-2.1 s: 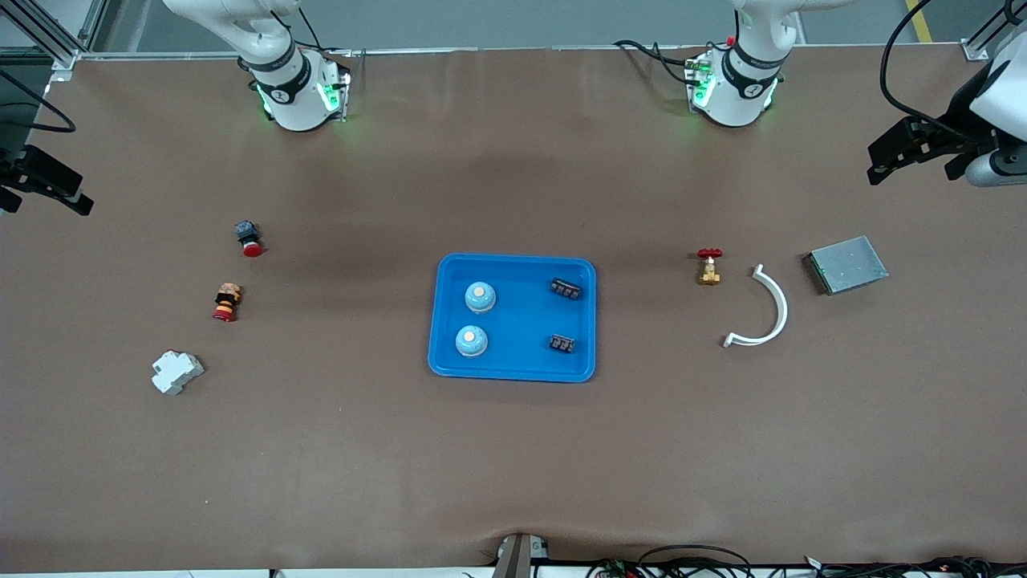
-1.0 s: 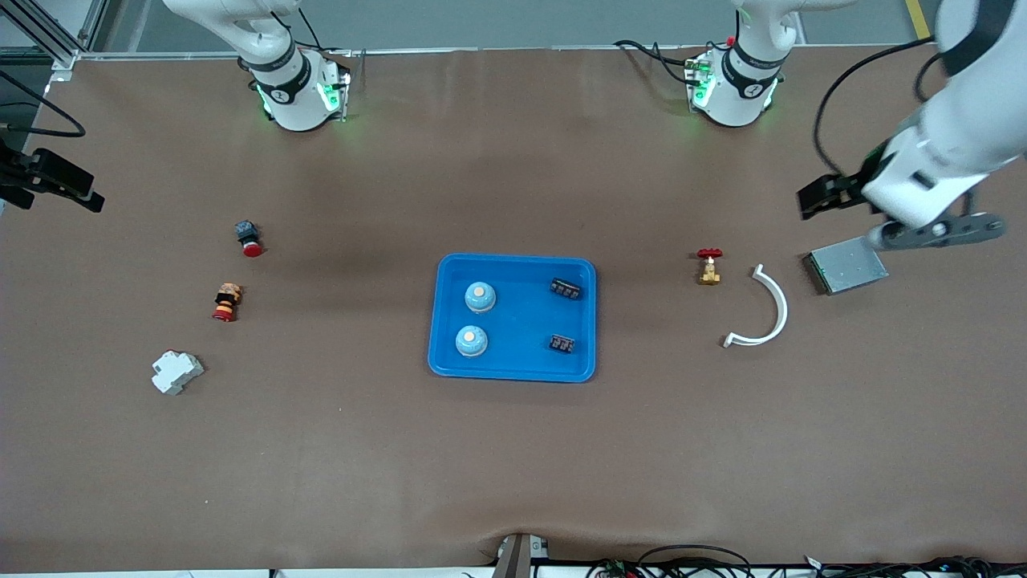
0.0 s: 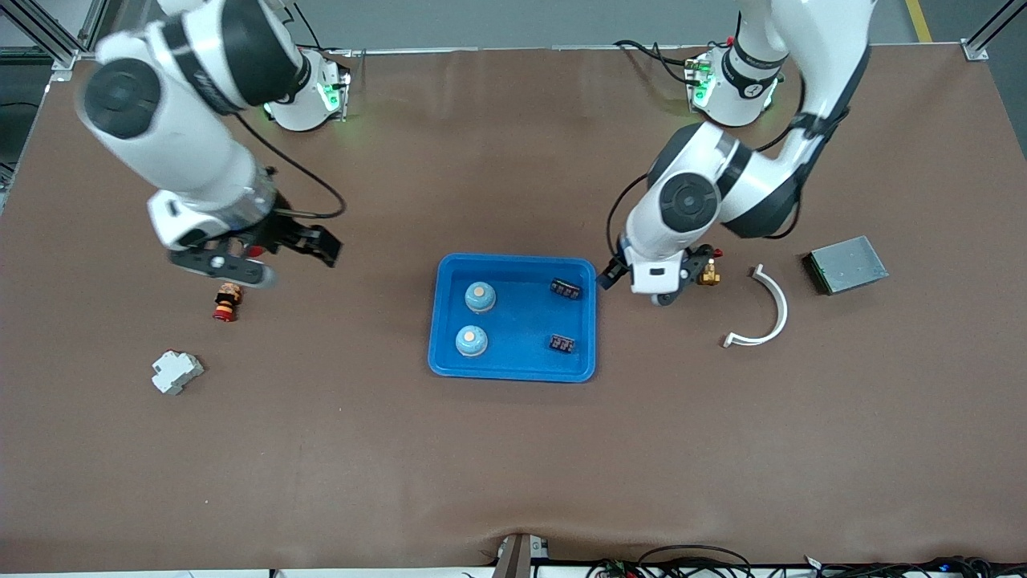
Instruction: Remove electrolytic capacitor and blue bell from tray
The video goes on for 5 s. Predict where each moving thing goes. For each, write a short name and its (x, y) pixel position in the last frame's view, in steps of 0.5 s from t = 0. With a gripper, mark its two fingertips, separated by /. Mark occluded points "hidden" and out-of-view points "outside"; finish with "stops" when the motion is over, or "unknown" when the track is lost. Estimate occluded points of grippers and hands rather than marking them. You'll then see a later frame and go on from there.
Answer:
black electrolytic capacitor: (565, 289) (565, 289) (565, 289) (565, 289) (565, 289) hidden hidden hidden (745, 302) stops
robot's left gripper: (606, 277)/(636, 244) (577, 301)/(592, 263) (561, 304)/(570, 273) (558, 305)/(565, 282) (561, 305)/(565, 293) (611, 314)/(617, 301) (708, 312)/(716, 300) (746, 309)/(755, 298) (737, 306)/(746, 296) (741, 311)/(753, 298) (732, 331)/(758, 298)
robot's right gripper: (281, 249)/(334, 261) (374, 264)/(420, 280) (428, 267)/(469, 283) (445, 274)/(482, 290) (456, 282)/(493, 298) (458, 284)/(495, 301) (465, 290)/(494, 303) (466, 293)/(492, 305) (428, 299)/(458, 308) (340, 311)/(373, 312) (279, 303)/(312, 299)

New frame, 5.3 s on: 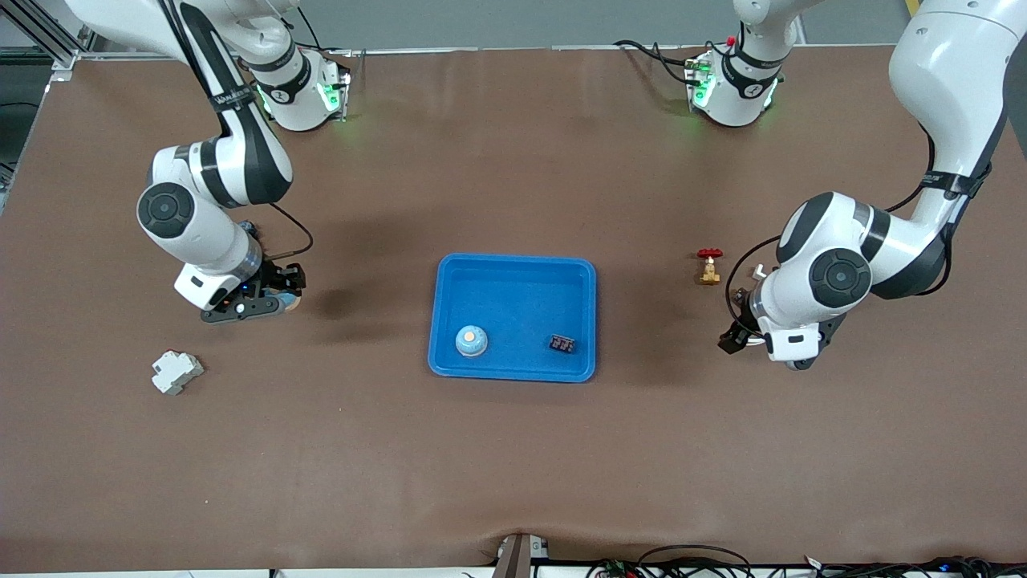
black electrolytic capacitor: (562, 344) (562, 344) (562, 344) (562, 344) (562, 344) (562, 344) hidden hidden hidden hidden (794, 368)
robot's left gripper: (726, 339)/(752, 302) (690, 339)/(714, 301) (639, 339)/(658, 297) (594, 349)/(606, 308) (565, 355)/(572, 322) (557, 354)/(562, 327) (556, 346)/(560, 331) (575, 359)/(580, 344) (662, 369)/(670, 354) (733, 371)/(743, 357) (785, 366)/(796, 354)
robot's right gripper: (266, 298)/(297, 292) (261, 296)/(290, 291) (268, 299)/(296, 293) (274, 298)/(301, 293) (275, 300)/(303, 295) (269, 300)/(309, 292) (311, 281)/(356, 282) (379, 282)/(423, 289) (422, 303)/(465, 315) (441, 322)/(481, 336) (448, 334)/(486, 348)

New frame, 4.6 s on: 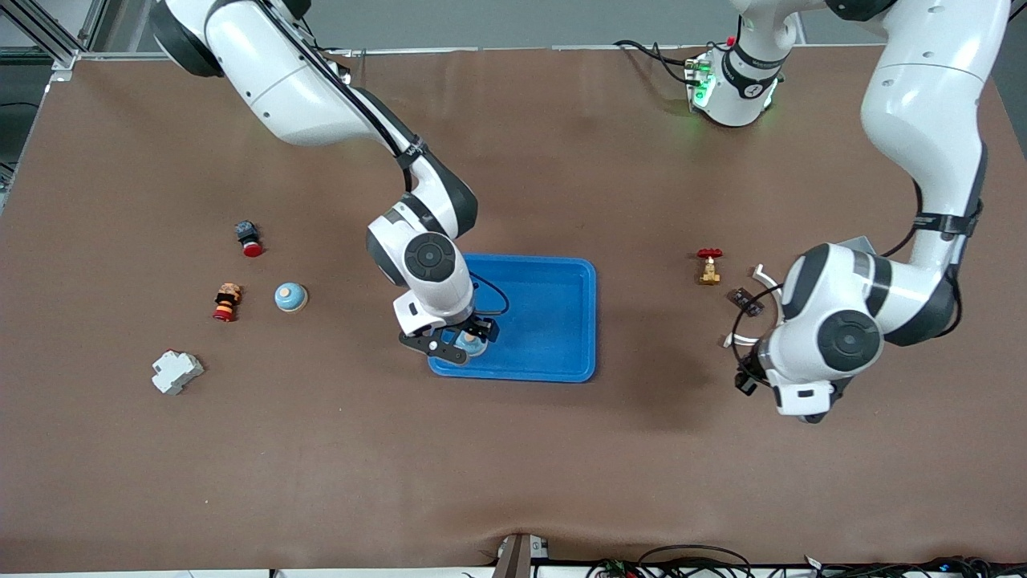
light blue bell: (470, 340) (470, 340) (470, 340) hidden hidden hidden (289, 356) (281, 352) stops
robot's left gripper: (743, 371)/(753, 357) (789, 366)/(799, 355) (789, 371)/(800, 360) (781, 368)/(796, 354) (787, 376)/(823, 347) (863, 352)/(916, 326) (877, 289)/(942, 269) (884, 248)/(953, 231) (893, 212)/(964, 201) (879, 195)/(949, 186) (868, 193)/(936, 186)
robot's right gripper: (443, 324)/(483, 338) (448, 335)/(486, 349) (455, 340)/(481, 350) (453, 336)/(480, 347) (385, 358)/(415, 364) (312, 369)/(343, 367) (273, 363)/(303, 358) (265, 356)/(293, 350) (261, 357)/(289, 350) stops

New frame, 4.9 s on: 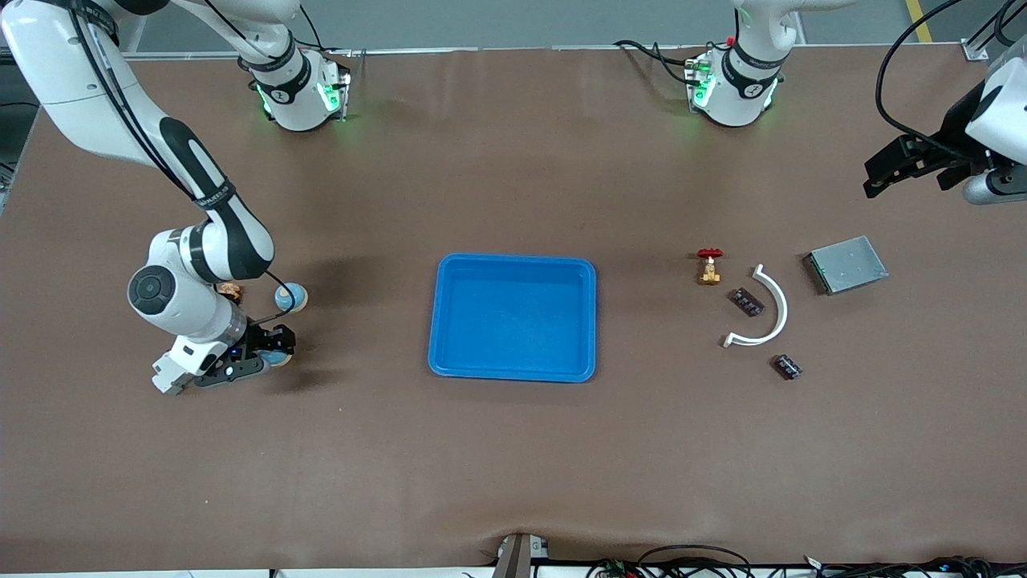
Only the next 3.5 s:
robot's right gripper: (258, 359)/(289, 351) (233, 363)/(276, 352) (180, 346)/(230, 338) (155, 307)/(212, 304) (118, 255)/(179, 255) (82, 217)/(146, 218) (71, 205)/(137, 207) (44, 193)/(114, 196)

